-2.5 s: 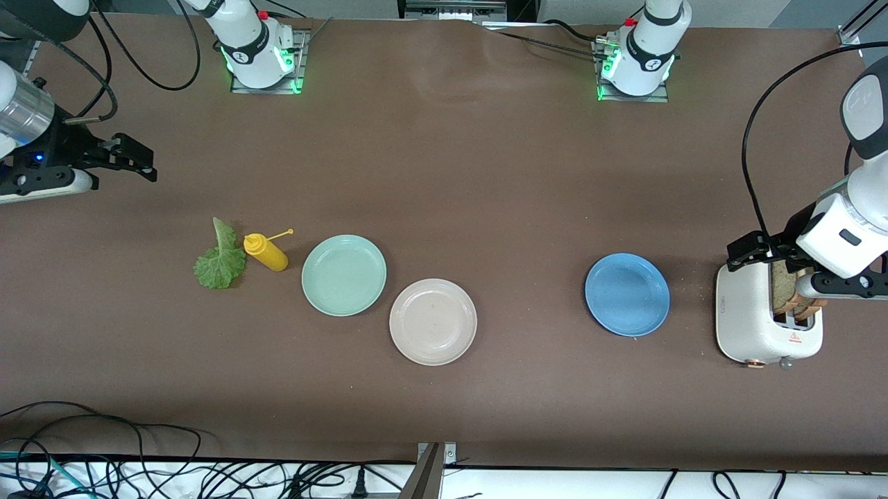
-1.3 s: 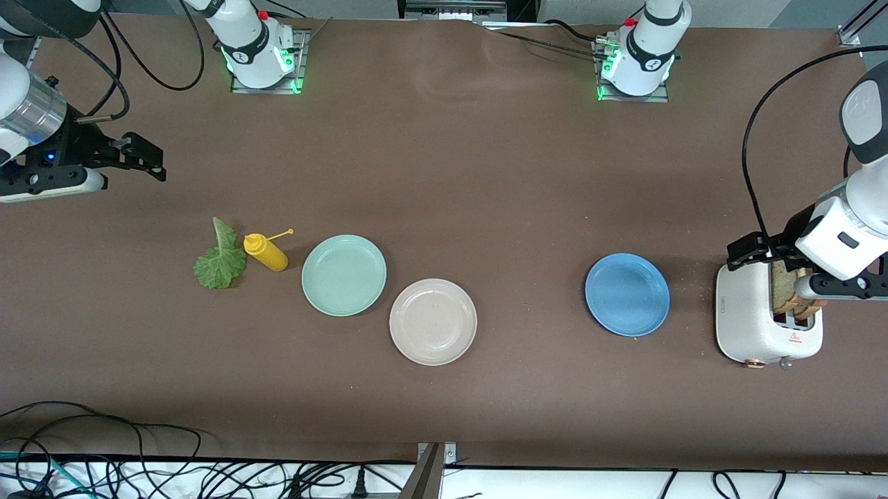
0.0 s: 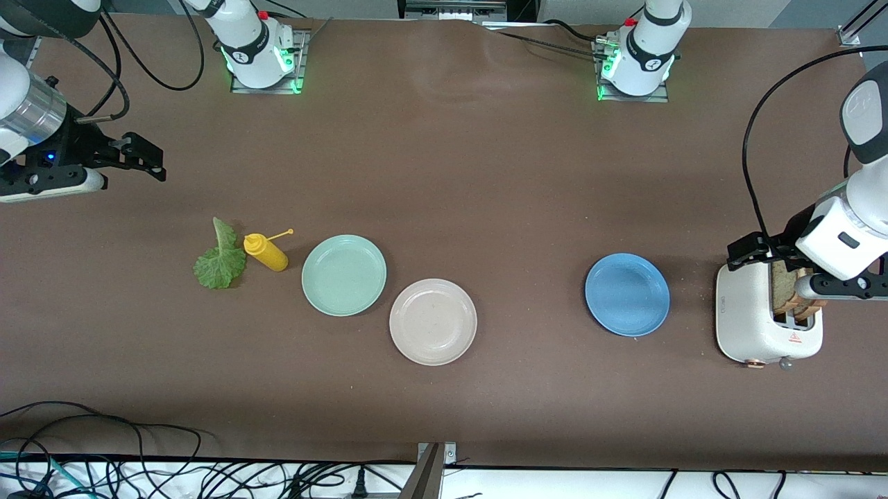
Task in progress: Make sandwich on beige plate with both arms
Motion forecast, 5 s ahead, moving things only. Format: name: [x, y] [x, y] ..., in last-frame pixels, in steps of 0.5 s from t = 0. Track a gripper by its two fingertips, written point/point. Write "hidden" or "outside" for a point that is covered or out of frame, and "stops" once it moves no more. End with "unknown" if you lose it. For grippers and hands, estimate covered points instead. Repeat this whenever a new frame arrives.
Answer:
light brown bread slice: [785, 286] [785, 286] [785, 286] [785, 286] [785, 286] [785, 286] [785, 286] [792, 288] [803, 291] [756, 286] [648, 274]
robot's left gripper: [731, 265]/[784, 266] [750, 267]/[803, 266] [790, 268]/[842, 274] [785, 292]/[833, 300] [781, 287]/[829, 298] [775, 281]/[810, 289] [774, 279]/[806, 287] [790, 281]/[797, 282] [805, 285]/[811, 286] [836, 279]/[841, 280] [705, 264]/[709, 264]

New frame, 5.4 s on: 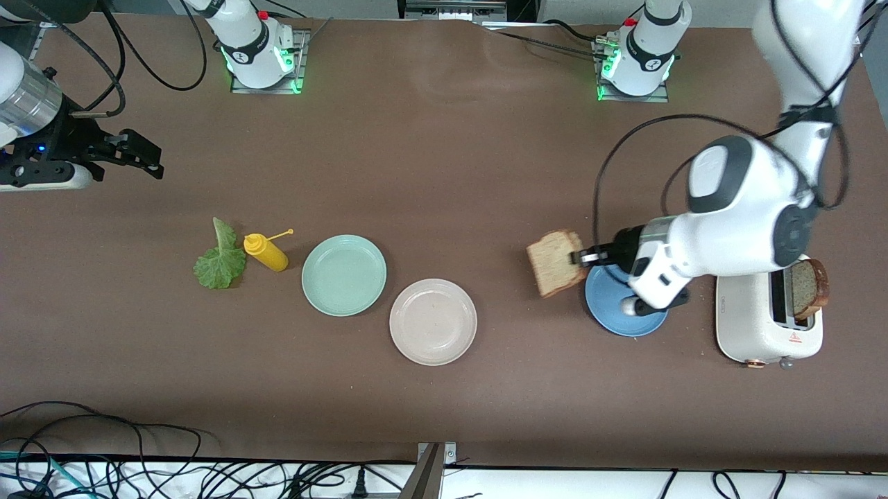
light brown bread slice: [556, 263] [482, 294] [441, 309] [429, 317] stops
robot's left gripper: [568, 258]/[572, 257] [474, 292]/[477, 291] [435, 298]/[438, 297] [437, 306]/[440, 304] [436, 314]/[452, 303] [448, 305]/[477, 290] [489, 308]/[523, 294] [582, 297]/[624, 288] [685, 286]/[736, 285] [722, 272]/[775, 275] [726, 270]/[776, 273]
robot's right gripper: [102, 176]/[157, 174] [79, 166]/[136, 165] [83, 164]/[140, 163] [83, 163]/[140, 162] [84, 162]/[141, 161] [84, 162]/[140, 161] [83, 161]/[140, 161] [84, 161]/[141, 161] [90, 164]/[145, 164] [128, 191]/[176, 192] [176, 219]/[215, 217]

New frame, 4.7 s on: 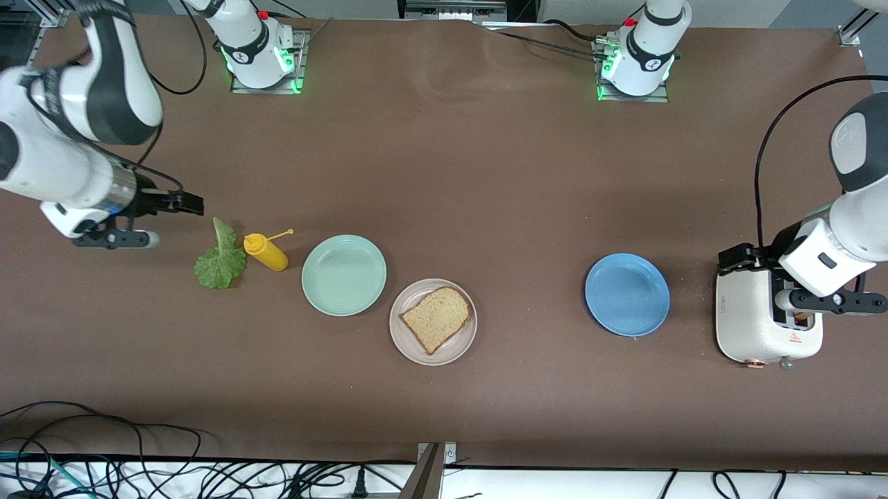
green lettuce leaf: [219, 259] [219, 259] [219, 259] [219, 261] [212, 265] [198, 269] [196, 271] [257, 263] [344, 282] [404, 305] [420, 319]
robot's right gripper: [157, 211]/[200, 211] [180, 224]/[218, 222] [201, 230]/[231, 227] [219, 231]/[222, 231] [214, 234]/[215, 234] [186, 234]/[187, 233] [193, 227]/[195, 226] [263, 215]/[264, 215] [360, 241]/[362, 241] [427, 276]/[428, 277] [440, 293]/[448, 295]

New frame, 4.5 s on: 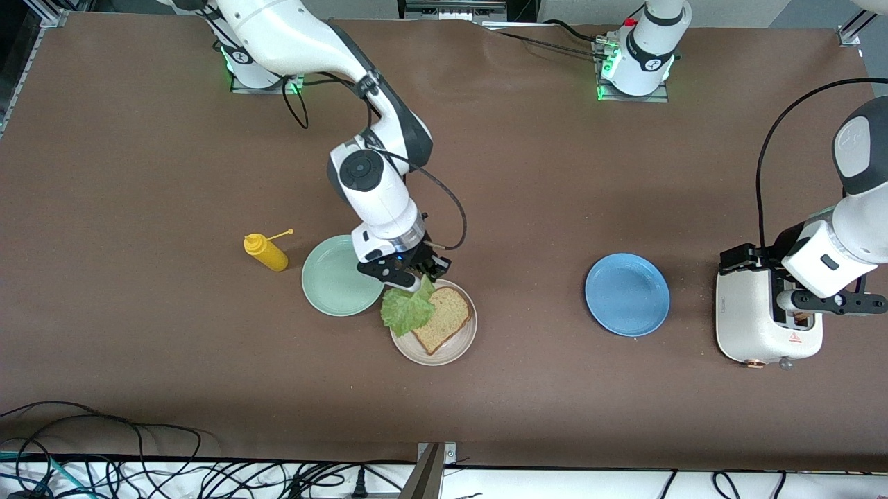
green lettuce leaf: [408, 306] [420, 320] stops
robot's left gripper: [722, 269]/[772, 272] [722, 269]/[772, 272] [722, 269]/[772, 272] [722, 269]/[772, 272] [722, 269]/[772, 272] [722, 269]/[772, 272] [722, 269]/[772, 272] [722, 269]/[772, 272] [746, 268]/[797, 274] [799, 266]/[850, 276] [804, 283]/[854, 293]
robot's right gripper: [431, 279]/[432, 279] [440, 292]/[450, 295] [427, 289]/[462, 296] [392, 260]/[434, 264] [299, 230]/[346, 225] [196, 234]/[240, 214] [162, 248]/[195, 220] [178, 246]/[193, 211] [192, 259]/[198, 219] [219, 263]/[221, 224] [247, 266]/[247, 228]

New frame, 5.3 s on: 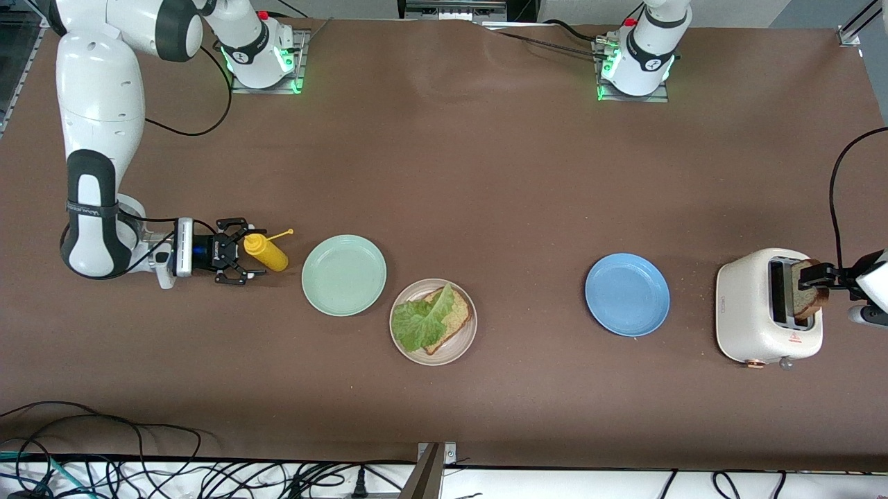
dark-crusted bread slice: [808, 288] [808, 288] [808, 288] [810, 290] [825, 294] [831, 292] [826, 287] [824, 286] [824, 286] [804, 283] [762, 278]
yellow mustard bottle: [266, 252] [266, 252] [265, 256] [277, 277] [305, 287] [325, 284] [332, 279] [348, 277] [359, 275] [349, 268] [329, 260]
robot's left gripper: [802, 285]/[850, 295] [793, 287]/[835, 295] [807, 291]/[816, 293] [811, 292]/[817, 293] [833, 292]/[839, 293] [857, 288]/[863, 288] [842, 280]/[848, 281] [844, 279]/[849, 280] [844, 279]/[849, 280] [838, 277]/[843, 278] [776, 272]/[781, 272]
robot's right gripper: [266, 269]/[266, 232] [275, 264]/[275, 236] [278, 260]/[277, 248] [282, 278]/[283, 273] [301, 285]/[302, 281] [335, 286]/[337, 282] [323, 287]/[324, 283] [343, 292]/[345, 288] [358, 287]/[359, 284] [349, 277]/[351, 274] [313, 258]/[315, 254]

